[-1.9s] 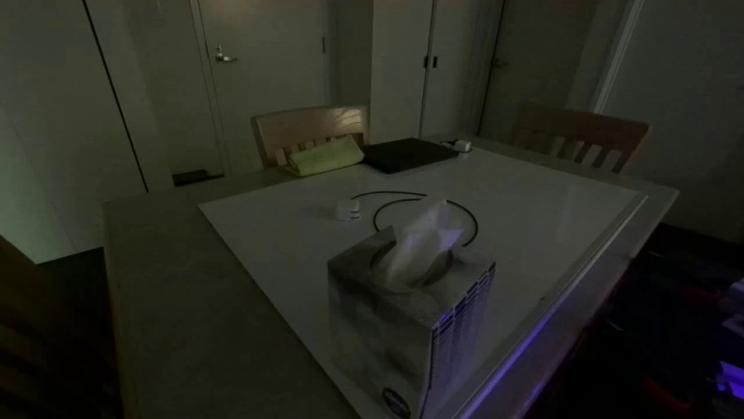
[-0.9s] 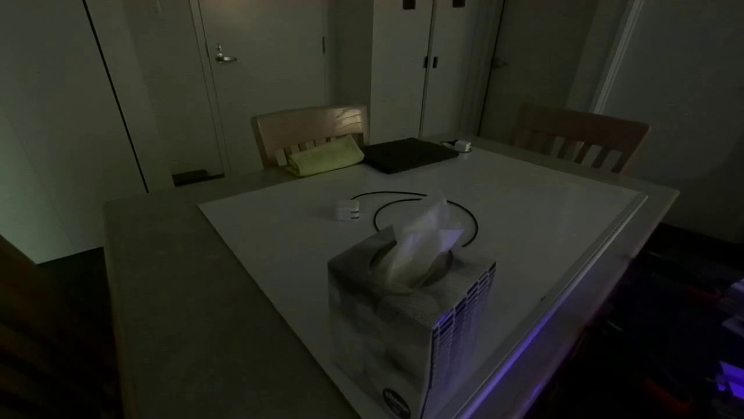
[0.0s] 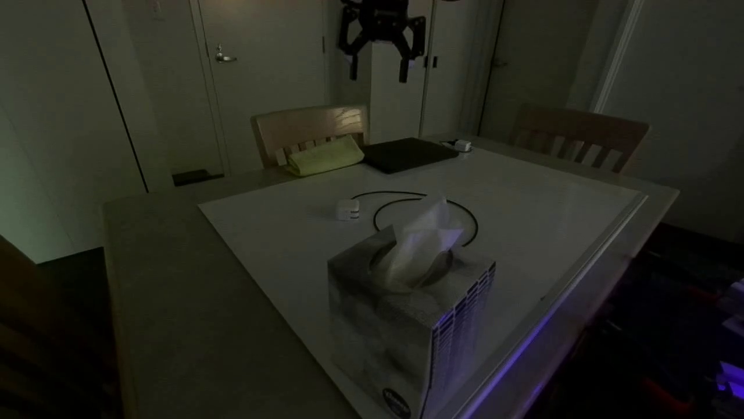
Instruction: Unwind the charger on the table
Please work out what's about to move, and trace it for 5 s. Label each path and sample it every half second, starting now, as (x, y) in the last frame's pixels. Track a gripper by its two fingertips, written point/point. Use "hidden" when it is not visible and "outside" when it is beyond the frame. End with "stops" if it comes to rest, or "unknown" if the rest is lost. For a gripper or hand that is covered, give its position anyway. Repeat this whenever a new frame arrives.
gripper: (400, 82)/(355, 79) (395, 98)/(354, 98) (389, 109)/(347, 112) (371, 139)/(329, 144) (361, 156)/(319, 162) (353, 174)/(313, 173) (368, 191)/(327, 189) (374, 195)/(333, 191) (367, 196)/(327, 192) (367, 202)/(327, 199) (368, 204)/(326, 202)

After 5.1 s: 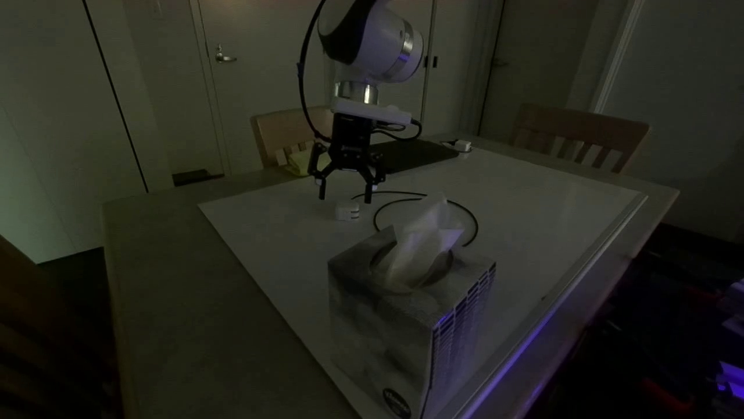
white charger with black cable: (399, 214) (399, 214) (399, 214) (398, 214) (398, 212) (400, 207) (405, 203) (411, 202) (427, 202) (449, 204) (457, 204)
gripper: (367, 204)/(326, 202) (359, 205)/(319, 202) (364, 215)/(322, 210) (361, 218)/(331, 213) (356, 219)/(332, 216) (358, 199)/(334, 198) (368, 183)/(346, 182) (369, 183)/(348, 181) (395, 179)/(380, 173) (437, 178)/(426, 170) (438, 177)/(428, 169)

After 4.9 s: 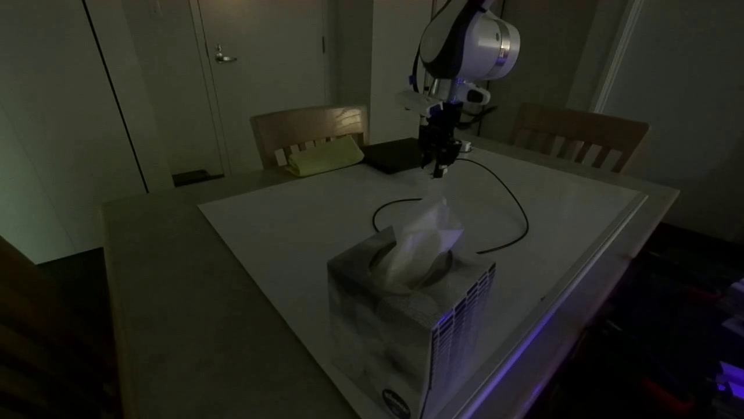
white charger with black cable: (456, 204) (462, 205) (473, 207) (478, 208) (479, 210) (481, 212) stops
gripper: (438, 177)/(426, 169) (448, 171)/(442, 162) (487, 168)/(488, 158) (500, 171)/(503, 162) (505, 175)/(512, 167) (515, 175)/(528, 172) (516, 173)/(532, 173) (517, 174)/(534, 174) (519, 172)/(548, 170) (509, 164)/(532, 157) (499, 156)/(513, 148)

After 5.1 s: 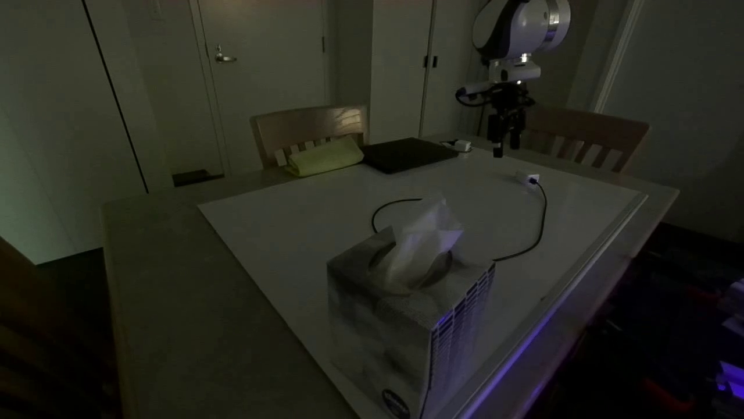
gripper: (500, 157)/(514, 149) (495, 165)/(506, 156) (482, 179)/(490, 169) (476, 193)/(481, 181) (479, 201)/(481, 188) (473, 206)/(464, 190) (450, 203)/(436, 186) (430, 202)/(414, 185) (433, 204)/(421, 188) (430, 201)/(421, 189) (425, 196)/(423, 194)

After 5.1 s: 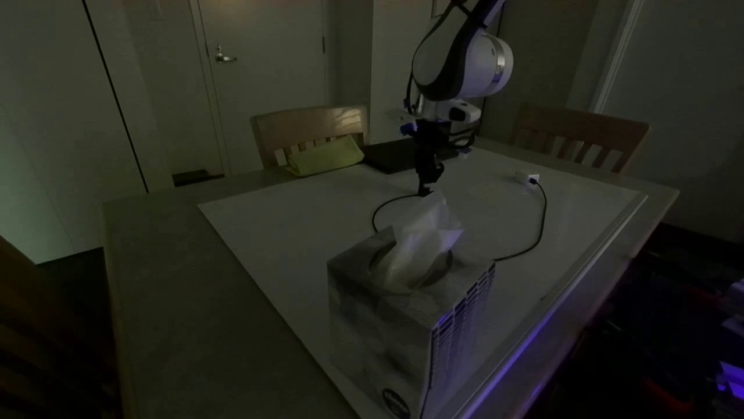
white charger with black cable: (484, 215) (481, 217) (477, 220) (466, 222) (457, 223) (454, 224) (446, 225) (438, 226) (429, 230) (424, 234) (423, 236)
gripper: (424, 196)/(423, 194) (418, 197)/(417, 197) (406, 202)/(405, 201) (385, 193)/(383, 192) (341, 190)/(338, 189) (333, 187)/(330, 186) (299, 184)/(296, 184) (266, 195)/(263, 196) (256, 199)/(253, 199) (222, 226)/(219, 227) (232, 228)/(227, 230)

